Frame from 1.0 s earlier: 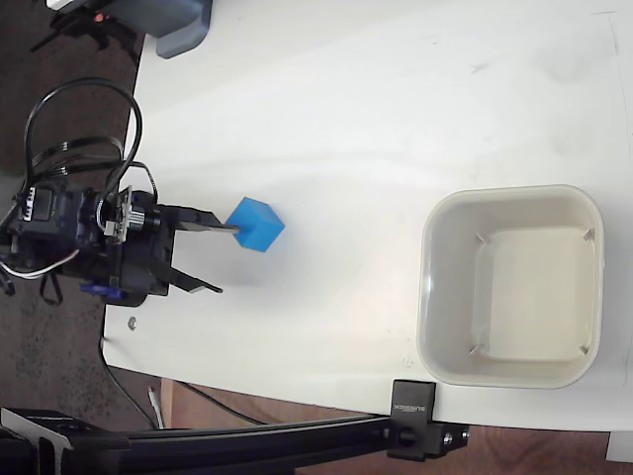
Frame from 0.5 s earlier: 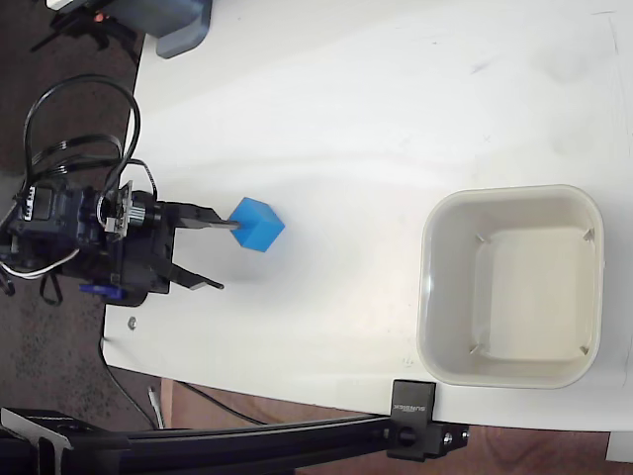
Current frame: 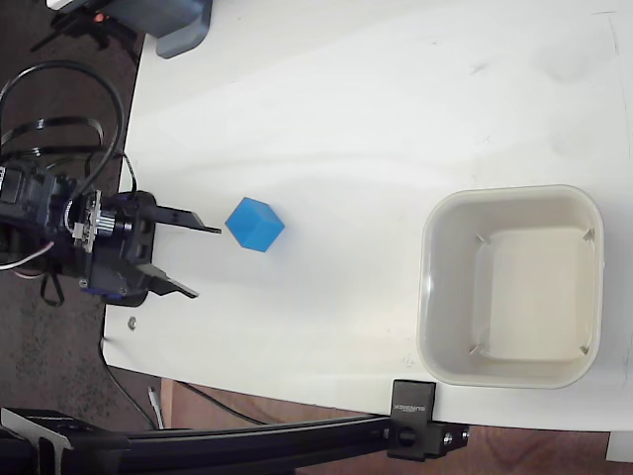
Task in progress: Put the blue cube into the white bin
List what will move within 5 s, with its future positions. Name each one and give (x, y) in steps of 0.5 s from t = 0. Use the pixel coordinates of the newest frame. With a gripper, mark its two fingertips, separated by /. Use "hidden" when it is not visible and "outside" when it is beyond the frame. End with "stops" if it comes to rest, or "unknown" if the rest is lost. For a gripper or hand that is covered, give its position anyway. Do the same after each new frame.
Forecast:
blue cube: (255, 225) (255, 225) (255, 225) (255, 225) (255, 225) (255, 225) (252, 226) (272, 225) (347, 228) (462, 265) (520, 291)
black robot gripper: (221, 232)/(198, 295) (230, 215)/(202, 272) (239, 199)/(207, 250) (249, 192)/(214, 239) (262, 199)/(227, 246) (270, 205)/(239, 250) (271, 212)/(247, 251) (292, 206)/(271, 253) (369, 199)/(352, 264) (477, 231)/(465, 301) (486, 245)/(468, 324)

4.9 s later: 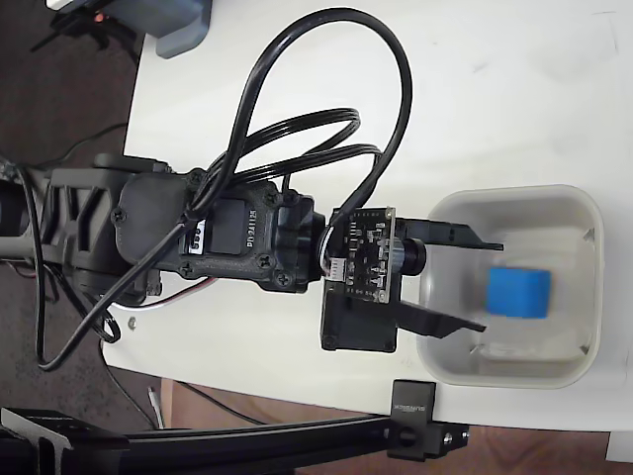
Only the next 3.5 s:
blue cube: (518, 292) (527, 288) (536, 283) (545, 279) stops
black robot gripper: (503, 247)/(486, 329) (416, 234)/(400, 308) (329, 220)/(314, 287) (241, 206)/(228, 266) (241, 211)/(226, 271) stops

